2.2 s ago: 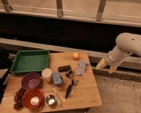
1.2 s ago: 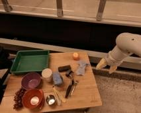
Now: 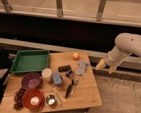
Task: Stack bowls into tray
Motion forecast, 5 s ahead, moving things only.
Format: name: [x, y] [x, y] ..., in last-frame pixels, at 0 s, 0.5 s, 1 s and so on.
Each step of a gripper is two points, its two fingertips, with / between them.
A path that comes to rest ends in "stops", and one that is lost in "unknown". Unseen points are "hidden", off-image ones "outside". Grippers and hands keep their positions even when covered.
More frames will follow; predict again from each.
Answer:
robot's right gripper: [97, 69]/[111, 73] [84, 72]/[97, 72] [68, 73]/[81, 70] [55, 81]/[67, 75] [54, 81]/[67, 75] [42, 82]/[55, 75] [36, 87]/[48, 78] [36, 87]/[48, 78] [37, 92]/[49, 83] [36, 95]/[48, 86] [35, 98]/[47, 90]

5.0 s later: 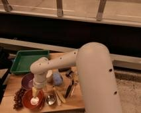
red bowl: [32, 99] [32, 99] [31, 97] [30, 95] [31, 89] [32, 82] [30, 79] [29, 80] [29, 81] [30, 82] [30, 82]
robot's right gripper: [35, 98]/[47, 90] [39, 96]/[45, 92] [42, 94]/[42, 93] [40, 90]/[41, 89] [41, 83]/[42, 82] [42, 77]/[43, 76] [40, 74]/[41, 74] [35, 77]/[41, 74] [32, 79]/[43, 74] [30, 79]/[42, 74] [29, 79]/[41, 73]

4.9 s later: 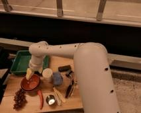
red bowl: [30, 82] [30, 82] [30, 82] [30, 82] [30, 82] [29, 84] [28, 84] [29, 76] [34, 63] [37, 57] [37, 57]
purple bowl: [31, 83] [31, 83] [31, 83] [31, 83] [31, 83] [29, 85] [28, 86] [29, 77] [34, 64] [37, 58] [37, 58]
robot's right gripper: [30, 79]/[41, 73] [29, 81]/[41, 75] [32, 82]/[43, 75] [33, 83]/[44, 76] [35, 84]/[43, 79] [38, 83]/[39, 82] [38, 82]/[38, 82] [38, 73]/[39, 72] [44, 61]/[45, 60] [47, 55]/[47, 55] [48, 56]/[48, 56]

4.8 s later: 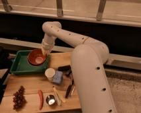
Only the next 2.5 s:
red bowl: [37, 57] [37, 58] [36, 58] [36, 59] [36, 60] [36, 61]
purple bowl: [37, 58] [37, 59] [36, 59] [36, 60] [36, 61] [36, 62]
robot's right gripper: [47, 56]/[48, 55] [46, 56]/[47, 56] [45, 56]/[46, 56] [45, 60]/[46, 60] [41, 60]/[48, 59] [41, 60]/[48, 59]

